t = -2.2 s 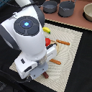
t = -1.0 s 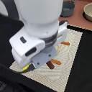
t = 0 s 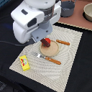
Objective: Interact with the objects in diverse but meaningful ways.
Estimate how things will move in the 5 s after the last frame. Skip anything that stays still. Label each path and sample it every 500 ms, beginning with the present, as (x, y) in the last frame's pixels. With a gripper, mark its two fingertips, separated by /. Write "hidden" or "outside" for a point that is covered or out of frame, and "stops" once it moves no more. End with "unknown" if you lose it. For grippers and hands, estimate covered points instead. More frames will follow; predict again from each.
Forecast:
brown sausage: (43, 41) (43, 34) (42, 33) (40, 33) (37, 33) (34, 33) (33, 34) (34, 36) (34, 37) (34, 36) (33, 38)
gripper: (39, 37)/(41, 35) (40, 31)/(42, 29) (39, 31)/(41, 29) (37, 32)/(38, 30) (34, 31)/(35, 29) (32, 32)/(32, 30) (31, 34)/(31, 32) (32, 36)/(33, 34) (32, 37)/(33, 35) (32, 36)/(33, 34) (32, 37)/(32, 36)

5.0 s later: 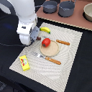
gripper: (32, 37)/(32, 36) (31, 38)/(32, 36) (30, 41)/(34, 33) (32, 35)/(39, 28) (35, 30)/(44, 24) (38, 27)/(47, 21) (41, 24)/(49, 18) (42, 25)/(50, 19) (44, 27)/(52, 21) (43, 29)/(51, 23) (42, 32)/(50, 26)

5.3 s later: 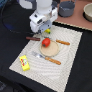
yellow toy banana: (45, 30) (46, 30) (45, 30) (45, 28) (47, 22) (47, 18) (44, 22) (38, 29) (33, 37) (29, 42) (27, 46)
gripper: (41, 32)/(50, 27) (41, 32)/(50, 27) (42, 32)/(48, 28) (45, 30)/(47, 29) (47, 22)/(49, 20) (47, 17)/(49, 16) (44, 22)/(47, 21) (38, 29)/(41, 28) (32, 36)/(34, 34) (29, 43)/(30, 41) (26, 47)/(28, 45)

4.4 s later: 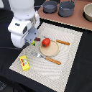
yellow toy banana: (30, 41) (27, 45) (25, 48) (23, 50) (22, 51) stops
gripper: (29, 42)/(31, 39) (27, 47)/(28, 44) (24, 48)/(26, 46) (22, 50)/(24, 48) (22, 51)/(24, 49) (21, 52)/(26, 46) (20, 49)/(28, 39) (30, 40)/(36, 31) (38, 38)/(43, 28) (44, 35)/(49, 26) (46, 37)/(48, 27)

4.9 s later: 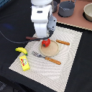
gripper: (46, 37)/(48, 27) (47, 37)/(47, 28) (47, 38)/(46, 29) (48, 39)/(44, 30) (49, 39)/(43, 31) (49, 39)/(42, 32) (49, 40)/(41, 33) (49, 43)/(41, 36) (48, 45)/(41, 37) (49, 46)/(41, 38) (48, 45)/(43, 40)

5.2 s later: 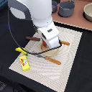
red tomato: (47, 43) (47, 43) (49, 38) (55, 24) hidden hidden hidden hidden hidden hidden hidden
gripper: (48, 45)/(44, 40) (48, 45)/(44, 40) (49, 42)/(47, 36) (54, 26)/(52, 21) (62, 5)/(60, 1) outside outside outside outside outside outside

